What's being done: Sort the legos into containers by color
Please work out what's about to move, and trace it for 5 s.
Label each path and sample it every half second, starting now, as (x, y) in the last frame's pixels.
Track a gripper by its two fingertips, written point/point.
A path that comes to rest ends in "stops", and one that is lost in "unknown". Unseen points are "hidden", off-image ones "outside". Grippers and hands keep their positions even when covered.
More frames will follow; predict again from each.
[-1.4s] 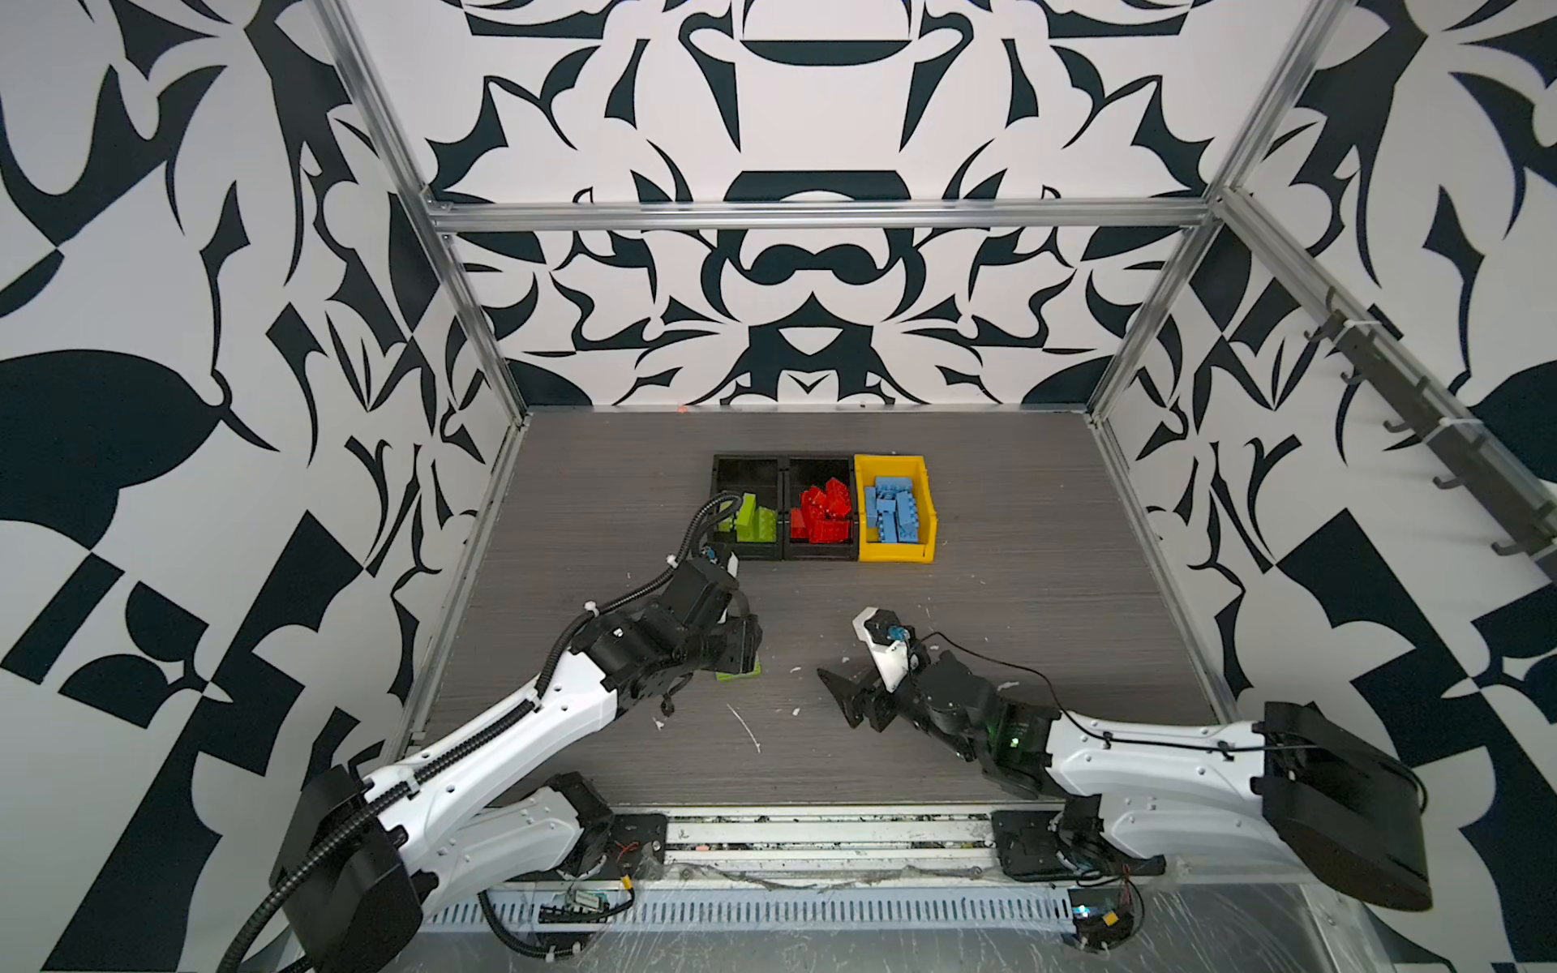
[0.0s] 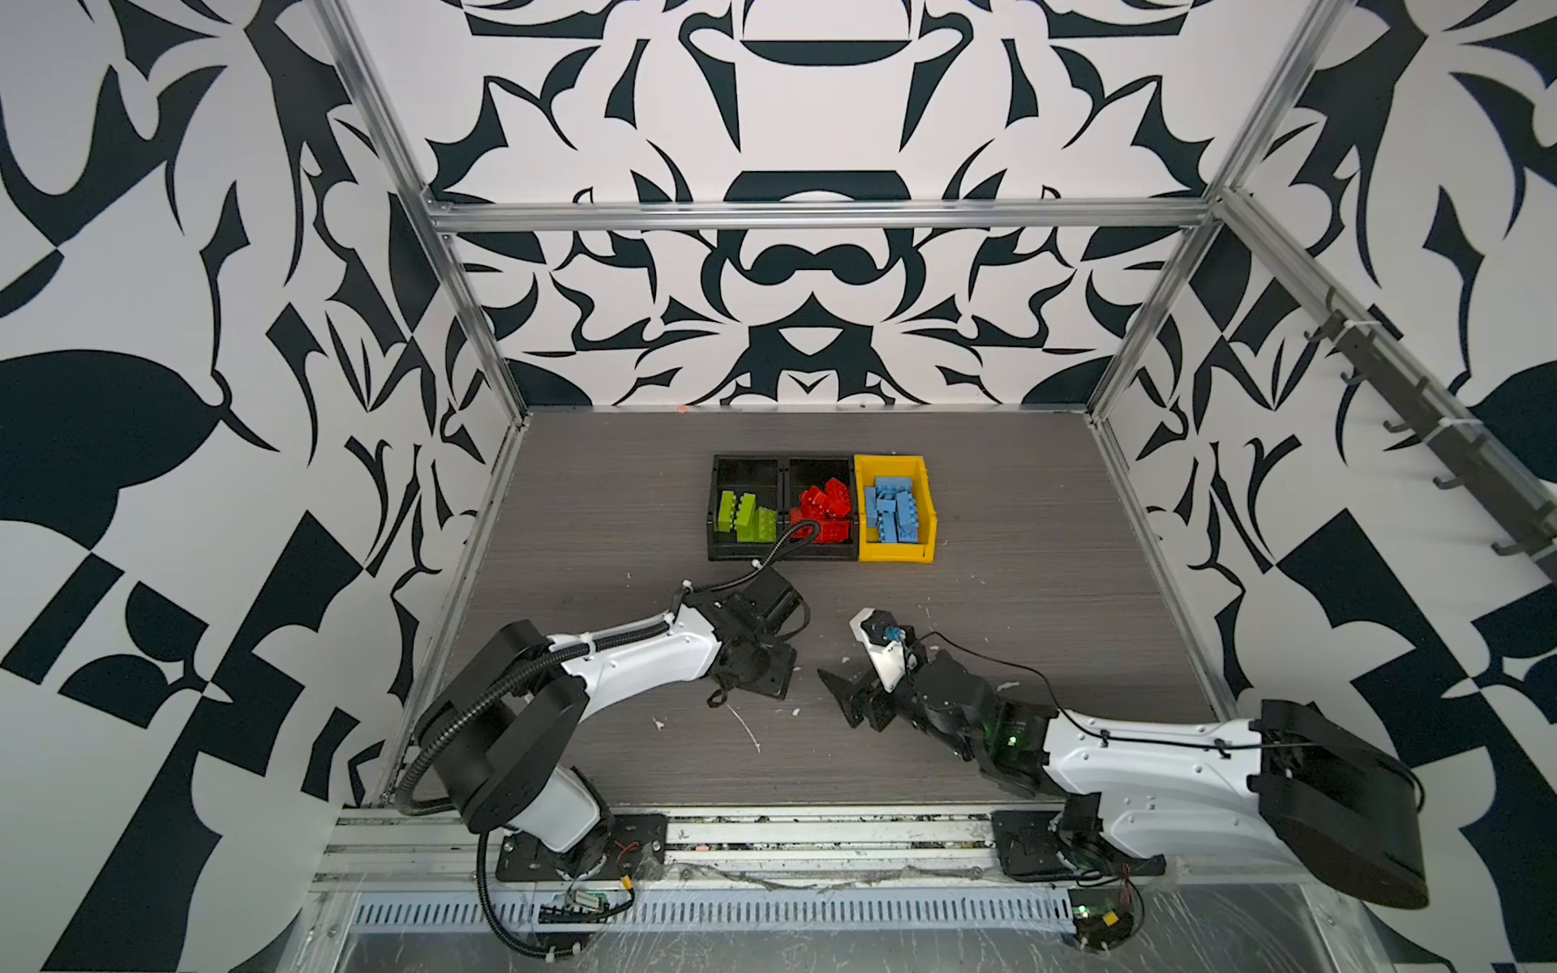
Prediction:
green lego brick: hidden (730, 649) (730, 649) (730, 649) (730, 648) (730, 644) (730, 640) hidden hidden hidden (759, 499)
left gripper: (778, 696)/(791, 659) (771, 652)/(786, 615) (763, 646)/(778, 608) (740, 653)/(764, 634) (721, 650)/(759, 657) (719, 644)/(754, 650) (716, 638)/(748, 643) (726, 572)/(756, 577) (737, 489)/(764, 491) (731, 508)/(755, 498) (725, 535)/(735, 501)
right gripper: (817, 671)/(852, 725) (817, 671)/(852, 725) (816, 670)/(851, 725) (815, 670)/(849, 725) (815, 671)/(849, 725) (814, 671)/(849, 726) (813, 671)/(849, 727) (812, 672)/(848, 727) (810, 674)/(847, 727) (825, 656)/(856, 711) (852, 623)/(873, 681)

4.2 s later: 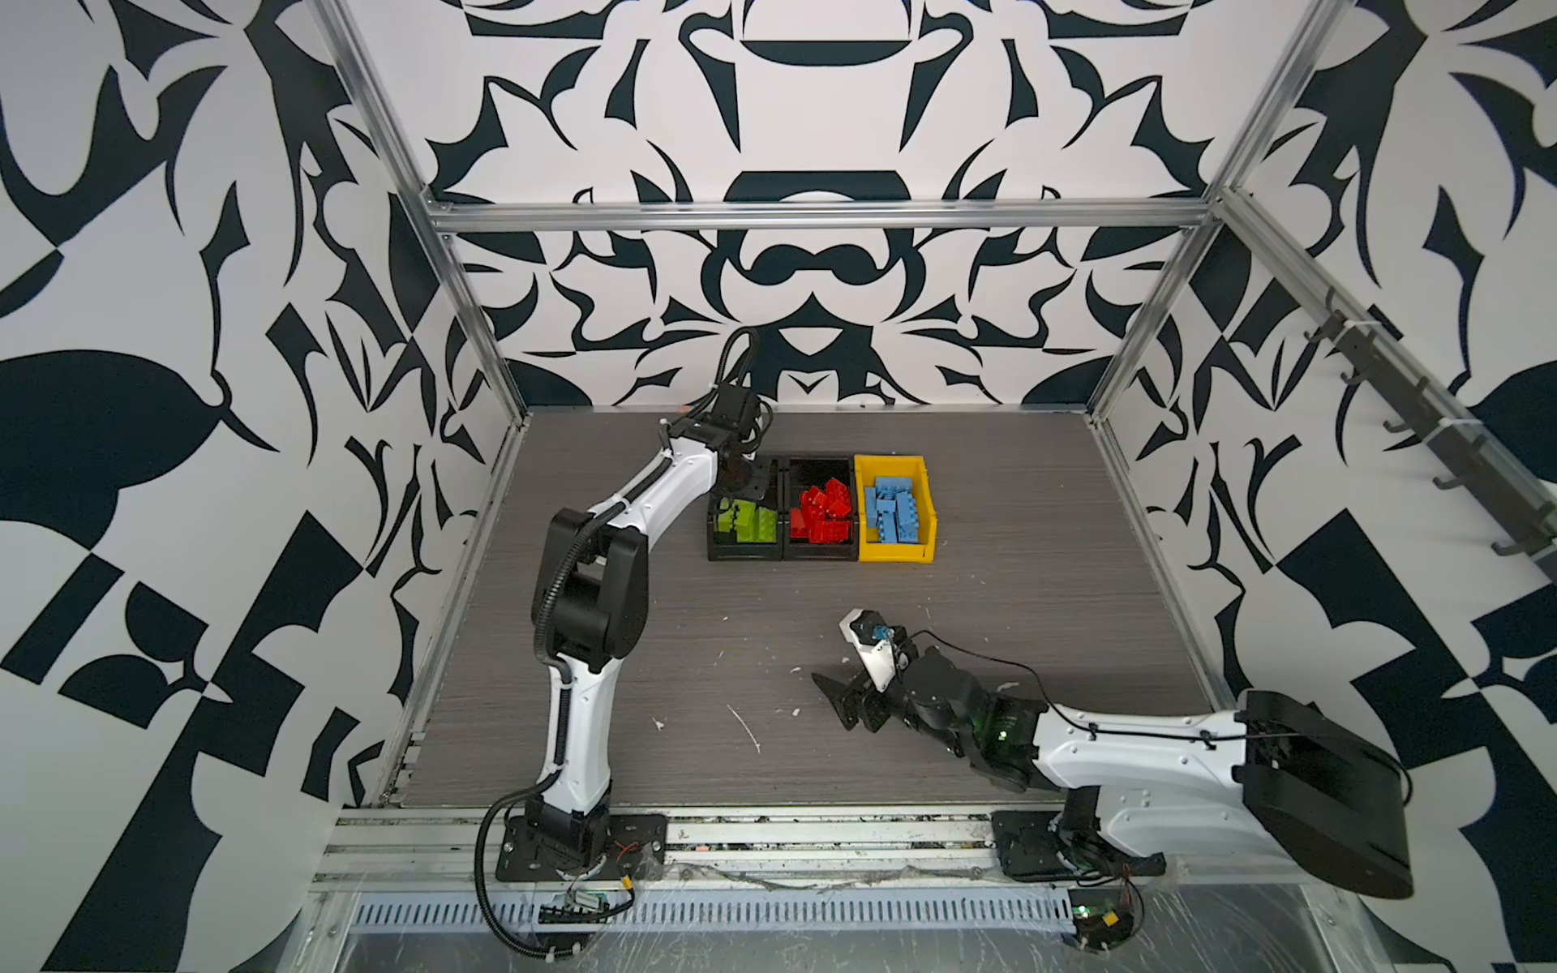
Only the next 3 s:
left gripper: (735, 494)/(766, 496) (728, 521)/(746, 499) (693, 545)/(714, 525) (646, 563)/(677, 552) (621, 575)/(649, 552) stops
right gripper: (810, 674)/(847, 727) (837, 641)/(864, 697) (910, 591)/(936, 623) (976, 561)/(1004, 564) stops

